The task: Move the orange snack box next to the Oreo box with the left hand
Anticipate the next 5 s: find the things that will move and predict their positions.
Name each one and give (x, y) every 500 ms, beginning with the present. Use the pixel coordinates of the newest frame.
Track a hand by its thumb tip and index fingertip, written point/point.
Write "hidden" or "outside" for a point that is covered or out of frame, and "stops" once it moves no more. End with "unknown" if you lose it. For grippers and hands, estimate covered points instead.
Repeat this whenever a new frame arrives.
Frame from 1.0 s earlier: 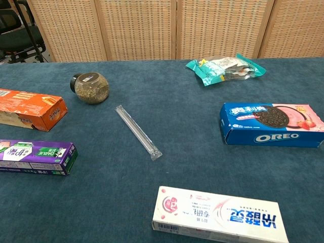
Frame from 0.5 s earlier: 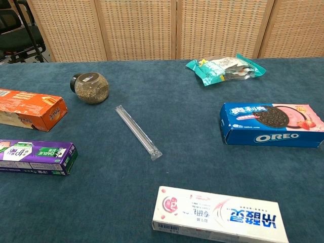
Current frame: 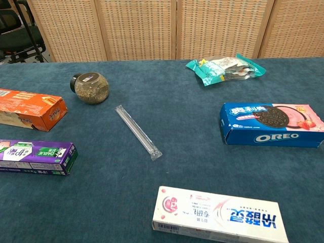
orange snack box: (20, 108) (20, 108) (20, 108) (20, 108) (20, 108) (20, 108) (20, 108) (20, 108) (25, 102) (40, 88) (77, 81)
left robot hand: outside outside outside outside (0, 99)/(3, 70) (0, 112)/(15, 83) (0, 119)/(26, 87) (8, 124)/(39, 95) (18, 112)/(39, 89) (33, 99)/(51, 71) (70, 93)/(86, 62)

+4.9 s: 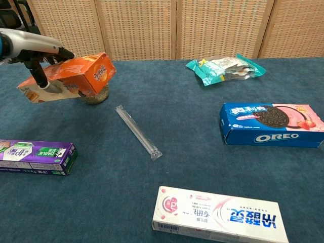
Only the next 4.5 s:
orange snack box: (68, 79) (115, 89) (134, 105) (142, 117) (146, 118) (150, 116) (154, 118) (160, 114) stops
left robot hand: (60, 91)/(76, 60) (108, 101)/(127, 71) (129, 114)/(147, 87) (138, 126)/(155, 100) (143, 126)/(159, 102) (147, 126)/(163, 100) (152, 128)/(166, 102) (161, 118)/(171, 80) (134, 84)/(139, 41) (78, 48)/(81, 0)

